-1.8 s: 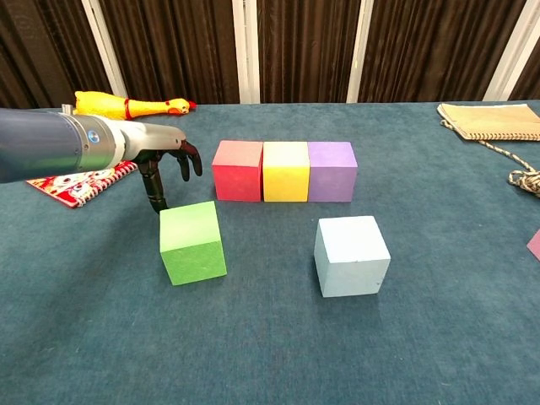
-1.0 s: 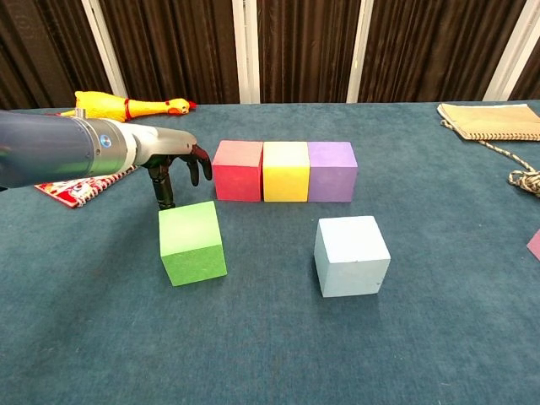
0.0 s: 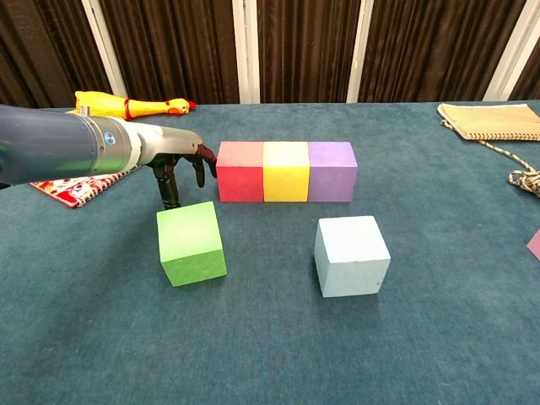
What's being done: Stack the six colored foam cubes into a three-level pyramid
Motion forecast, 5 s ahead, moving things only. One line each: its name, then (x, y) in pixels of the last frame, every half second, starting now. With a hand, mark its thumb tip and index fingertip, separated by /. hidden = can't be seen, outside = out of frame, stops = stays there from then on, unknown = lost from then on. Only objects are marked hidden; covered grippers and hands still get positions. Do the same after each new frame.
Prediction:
left robot hand: (176, 219)/(202, 186) (173, 202)/(190, 166) (153, 127)/(174, 81) outside outside outside outside outside outside outside outside

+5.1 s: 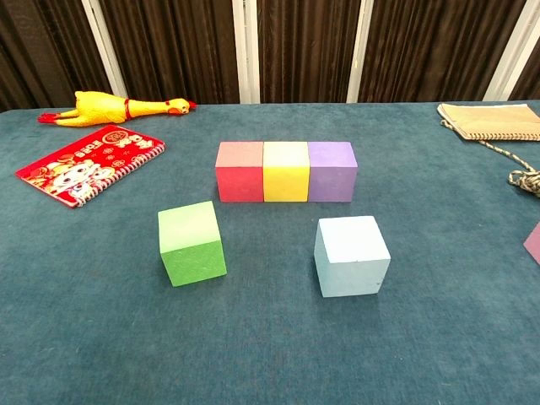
pink foam cube: (534, 243) (534, 166) (462, 103) (386, 99) (352, 105) (334, 116) (324, 122) (312, 127) (305, 130) (305, 131) (310, 132)
right robot hand: outside outside (457, 91)/(439, 56) (387, 98)/(377, 67) (349, 105)/(344, 76) (329, 116)/(326, 87) (319, 123)/(317, 93) (306, 128)/(305, 99) (298, 131)/(298, 102) (300, 132)/(299, 103) (304, 133)/(304, 104)

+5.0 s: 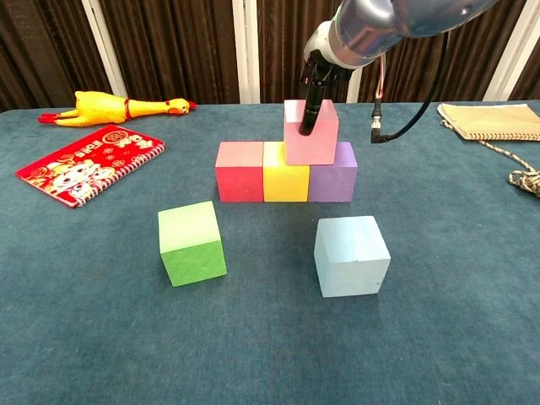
right robot hand: (304, 133)/(304, 104) (302, 133)/(302, 104) (302, 133)/(302, 104) (304, 134)/(304, 104) (305, 135)/(305, 105) (305, 135)/(304, 105) (305, 135)/(304, 105) (304, 133)/(303, 104) (305, 132)/(304, 103) (308, 137)/(303, 99) (300, 135)/(295, 93)

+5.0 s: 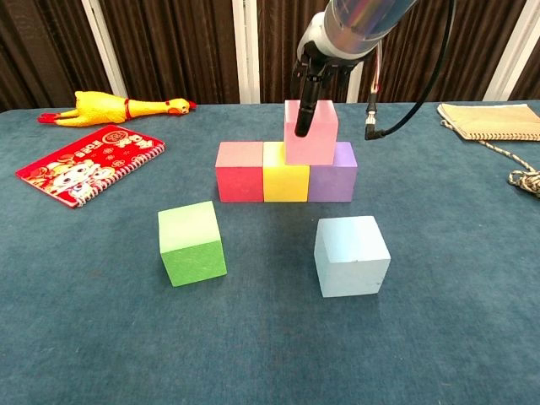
left robot hand: outside outside outside outside (11, 190)/(32, 137) (69, 231)/(92, 175) (111, 246)/(127, 192) (146, 256)/(156, 203) (168, 251)/(173, 198) (176, 249)/(178, 198) (181, 253)/(181, 204)
right robot hand: (300, 135)/(295, 93) (335, 93)/(322, 46) outside outside outside outside outside outside outside outside outside

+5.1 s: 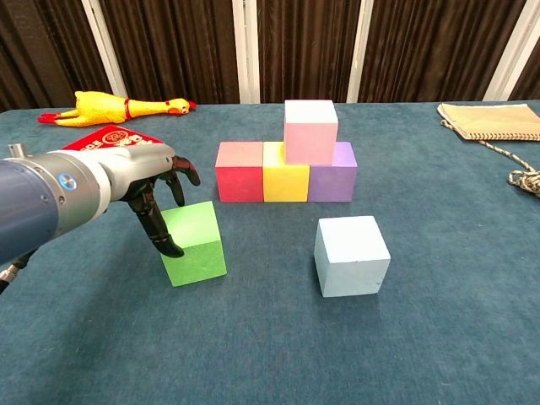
green foam cube: (192, 243) (192, 243) (192, 243) (190, 242) (178, 229) (157, 199) (109, 176) (94, 182) (84, 188) (87, 189) (92, 197)
left robot hand: (181, 254)/(181, 205) (179, 256)/(178, 209) (178, 259)/(177, 211) (177, 258)/(175, 212) (165, 241)/(165, 197) (140, 210)/(146, 165) (84, 182)/(105, 141) (67, 187)/(91, 149) (59, 193)/(81, 156) (62, 194)/(80, 154) (62, 199)/(86, 152)

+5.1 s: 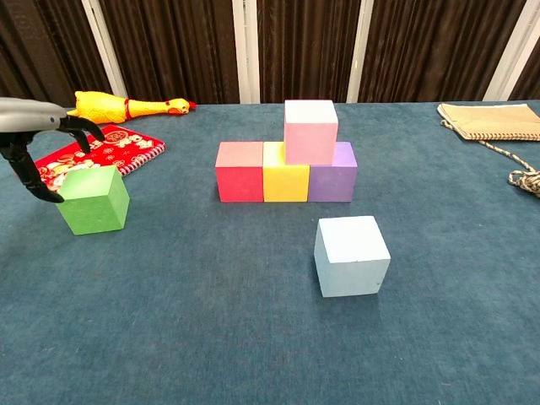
green foam cube: (93, 199) (93, 199) (93, 199) (93, 199) (93, 199) (94, 193) (115, 154) (163, 105) (202, 102) (223, 110) (238, 117)
left robot hand: (62, 200)/(88, 152) (47, 195)/(66, 152) (53, 202)/(65, 163) (69, 205)/(76, 168) (81, 208)/(86, 171) (81, 200)/(85, 165) (101, 158)/(108, 124) (149, 106)/(157, 76) (190, 102)/(196, 73) (214, 111)/(217, 81) (229, 118)/(232, 88)

